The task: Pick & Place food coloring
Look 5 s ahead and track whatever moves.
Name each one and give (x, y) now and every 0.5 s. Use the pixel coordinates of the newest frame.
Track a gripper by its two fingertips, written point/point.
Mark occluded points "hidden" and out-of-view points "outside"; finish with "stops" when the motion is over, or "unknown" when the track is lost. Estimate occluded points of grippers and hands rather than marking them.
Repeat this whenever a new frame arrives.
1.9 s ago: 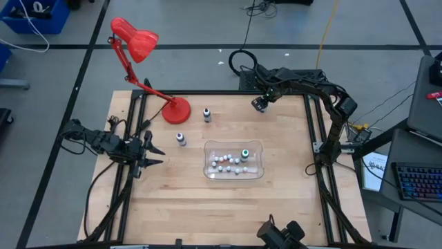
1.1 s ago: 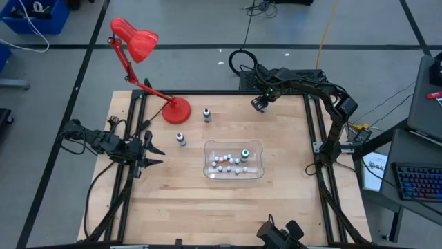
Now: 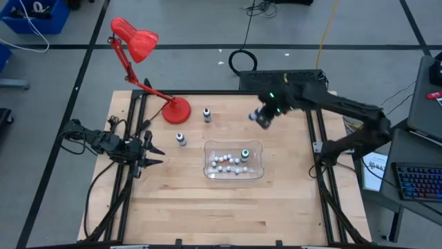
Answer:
blue food coloring bottle: (256, 114) (256, 138) hidden hidden hidden hidden hidden hidden hidden (248, 166) (248, 166)
robot's right gripper: (260, 110)/(263, 107) (261, 145)/(263, 140) (257, 158)/(259, 152) (255, 159)/(257, 154) (253, 160)/(254, 156) (250, 163)/(252, 159) (249, 162)/(250, 158) (248, 163)/(250, 158) (248, 165)/(251, 159) (244, 156)/(249, 147) (225, 113)/(228, 102)

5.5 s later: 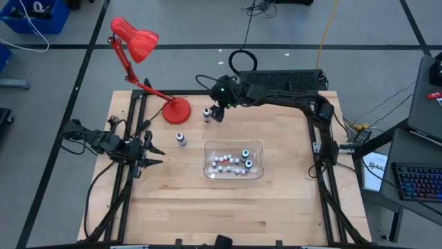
dark food coloring bottle: (207, 116) (207, 116) (207, 116) (207, 116) (207, 114) (215, 126) (221, 136) hidden hidden (231, 149) (232, 150)
robot's right gripper: (211, 106)/(215, 98) (206, 113)/(209, 105) (204, 114)/(207, 107) (203, 113)/(206, 106) (204, 112)/(207, 107) (202, 118)/(203, 114) (227, 140)/(228, 134) (228, 143)/(229, 138) (226, 144)/(227, 139) (226, 145)/(228, 140) (228, 146)/(229, 142)

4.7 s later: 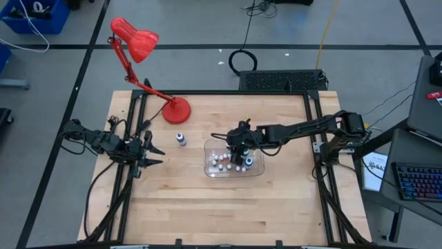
robot's left gripper: (166, 155)/(164, 162) (166, 155)/(164, 162) (166, 155)/(164, 162) (166, 155)/(164, 162) (166, 155)/(164, 162) (166, 155)/(164, 162) (166, 154)/(164, 161) (166, 154)/(164, 161) (166, 153)/(163, 161) (170, 155)/(168, 162) (167, 140)/(170, 144)
robot's right gripper: (227, 145)/(228, 140) (228, 146)/(229, 142) (228, 147)/(229, 143) (225, 149)/(229, 140) (231, 141)/(235, 132) (257, 141)/(259, 131) (271, 143)/(272, 133) (277, 146)/(278, 136) stops

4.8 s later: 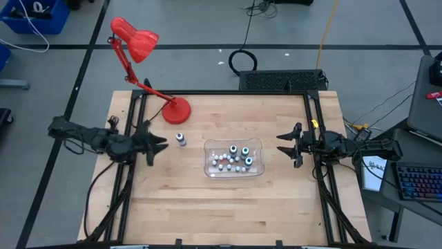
robot's left gripper: (170, 140)/(171, 145) (171, 139)/(177, 146) (177, 133)/(182, 143) (180, 131)/(183, 141) (181, 131)/(183, 140) (181, 132)/(182, 141) (176, 127)/(180, 135) (174, 132)/(179, 139) (174, 118)/(181, 123) (174, 129)/(180, 136) (175, 128)/(181, 134)

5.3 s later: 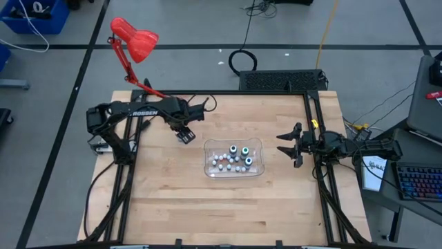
robot's left gripper: (175, 126)/(181, 133) (176, 127)/(181, 134) (176, 128)/(182, 135) (175, 127)/(181, 133) (175, 127)/(181, 133) (175, 128)/(180, 133) (178, 131)/(181, 135) (190, 129)/(193, 134) (212, 156)/(212, 162) (216, 161)/(217, 167) (216, 165)/(216, 171)

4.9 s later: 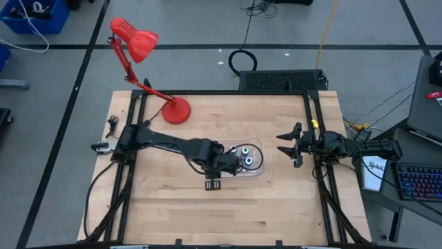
robot's left gripper: (216, 165)/(216, 171) (216, 166)/(217, 172) (218, 168)/(218, 174) (217, 165)/(218, 179) (206, 142)/(208, 159) (176, 134)/(178, 149) (167, 132)/(169, 147) (170, 137)/(169, 152) (173, 136)/(173, 150) (172, 132)/(174, 147) (172, 132)/(173, 147)

